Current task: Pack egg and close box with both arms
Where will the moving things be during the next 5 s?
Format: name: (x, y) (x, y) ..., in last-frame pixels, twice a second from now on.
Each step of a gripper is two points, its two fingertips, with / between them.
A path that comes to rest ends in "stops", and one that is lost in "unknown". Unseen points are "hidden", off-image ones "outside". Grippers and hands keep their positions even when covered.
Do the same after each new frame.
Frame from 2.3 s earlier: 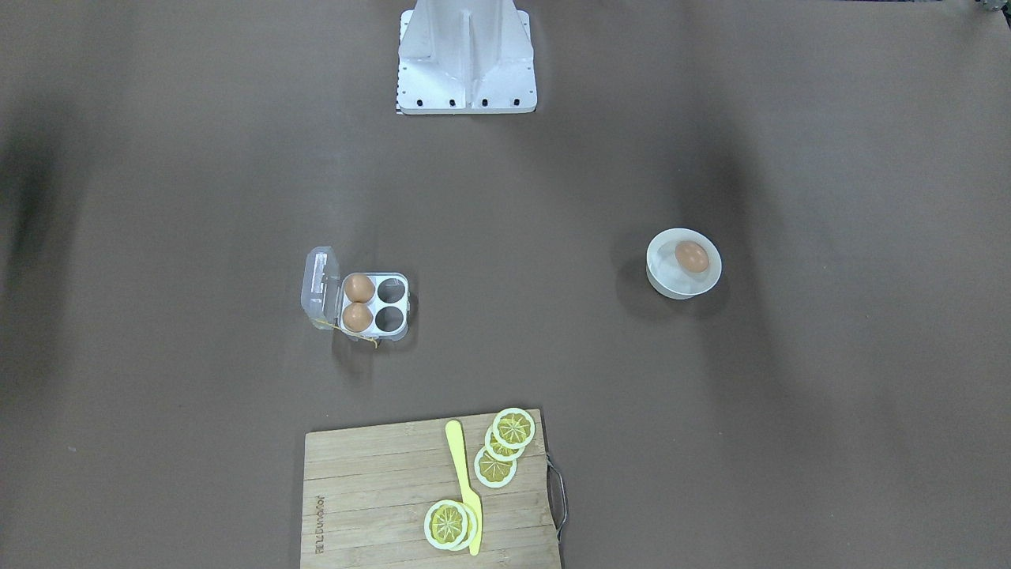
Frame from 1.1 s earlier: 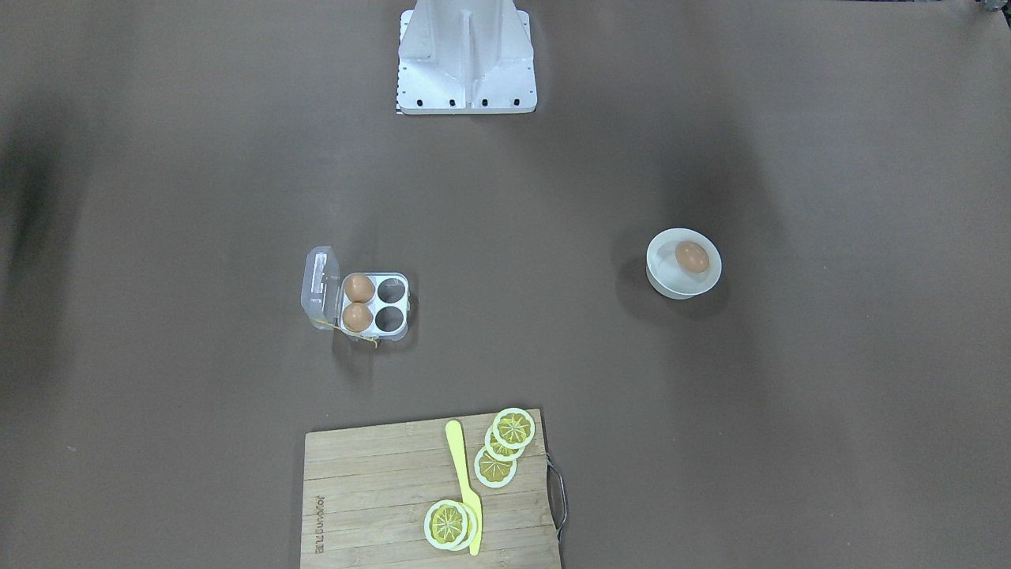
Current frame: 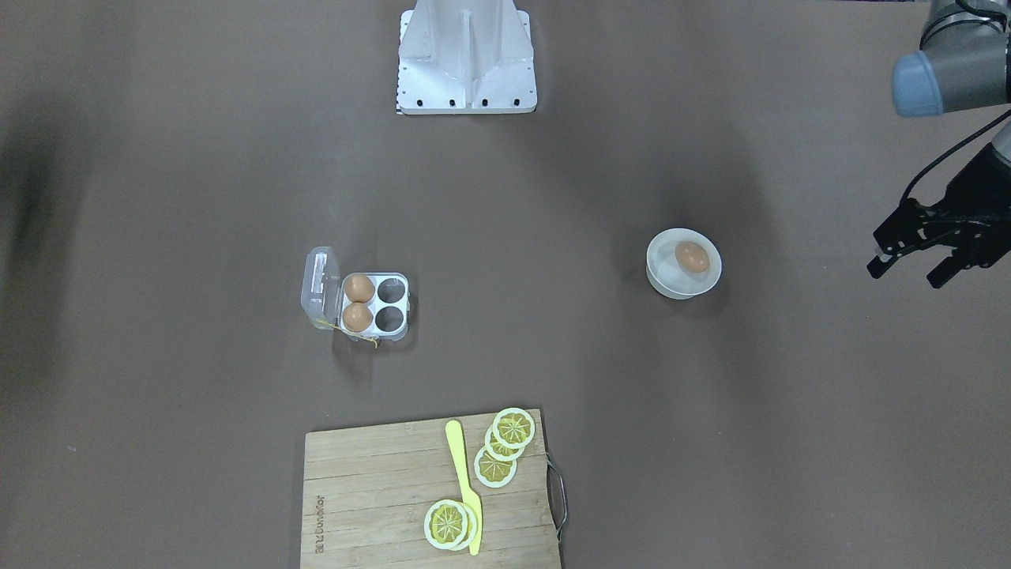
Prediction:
robot's left gripper: (931, 283)/(875, 273) (865, 276)/(807, 270) (821, 251)/(761, 248) (782, 249)/(722, 247) (742, 269)/(688, 267) (728, 275)/(676, 276) (722, 270)/(671, 274) (722, 265)/(672, 271) (712, 257)/(664, 263) stops

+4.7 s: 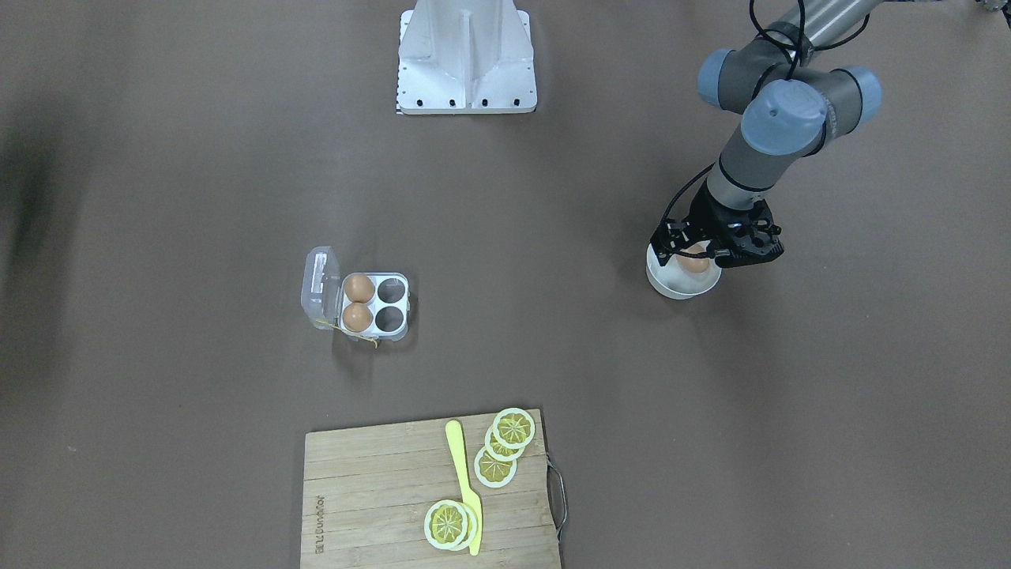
robot's left gripper: (706, 256)/(659, 262) (705, 257)/(661, 263) (705, 257)/(662, 264) (703, 259)/(660, 266) (704, 261)/(661, 268) (702, 260)/(661, 267) (699, 262)/(662, 268) (695, 260)/(659, 266) (694, 260)/(661, 265) (691, 260)/(662, 264) (684, 258)/(659, 261)

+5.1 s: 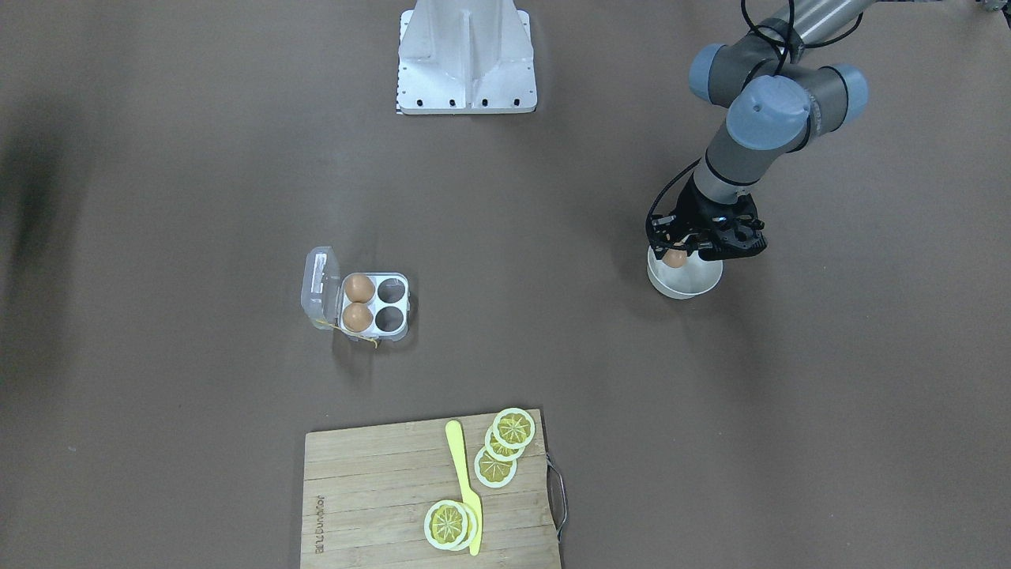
brown egg: (675, 254) (651, 243) (600, 249) (533, 265) (487, 282) (446, 299) (415, 308) (402, 298) (389, 287) stops
robot's left gripper: (682, 254)/(657, 257) (665, 240)/(639, 243) (618, 238)/(588, 240) (553, 259)/(521, 258) (476, 287)/(442, 284) (441, 311)/(408, 306) (431, 313)/(400, 306) (413, 299)/(384, 290) (402, 290)/(373, 281) (394, 293)/(365, 284) (400, 303)/(371, 294)

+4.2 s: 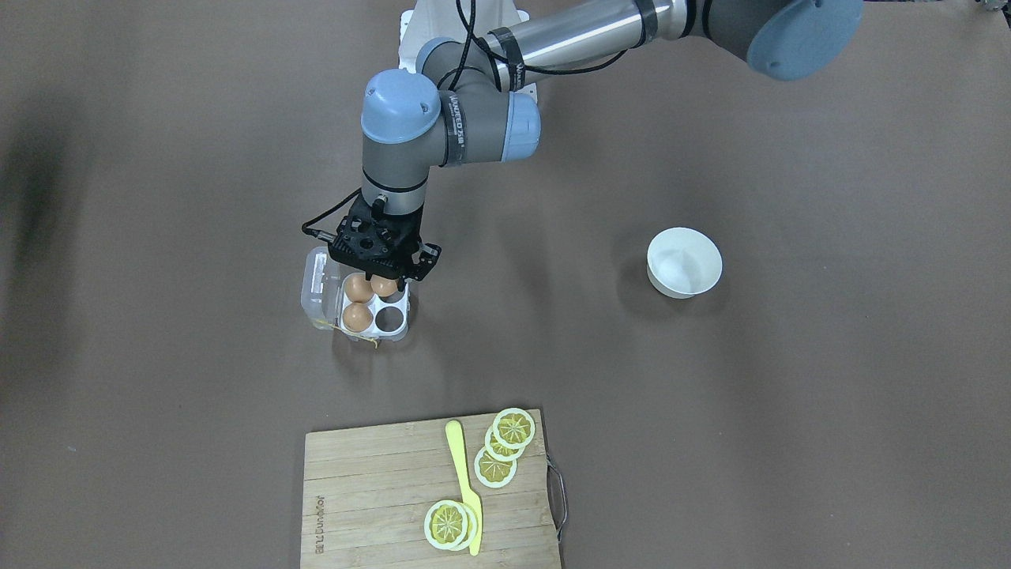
robot's left gripper: (396, 290)/(367, 281) (396, 299)/(367, 289) (399, 303)/(370, 294) (399, 300)/(363, 290) (412, 289)/(360, 273) (520, 252)/(458, 236) (705, 241)/(637, 232) (868, 256)/(799, 252) (958, 286)/(891, 279) outside/(973, 296) outside
robot's right gripper: outside outside outside outside outside outside outside outside outside outside (29, 294)/(29, 294)

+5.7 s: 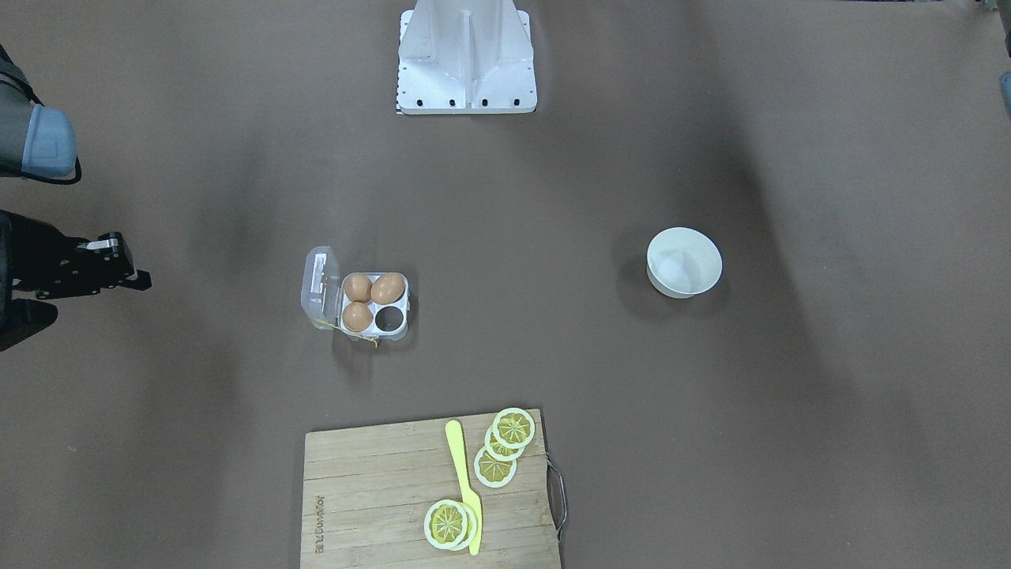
robot's right gripper: (140, 288)/(140, 289) (217, 285)/(216, 285) (267, 293)/(266, 293) (299, 292)/(299, 292) (336, 291)/(336, 292) (369, 293)/(369, 293) (312, 319)/(284, 338) (158, 343)/(95, 372) outside outside outside

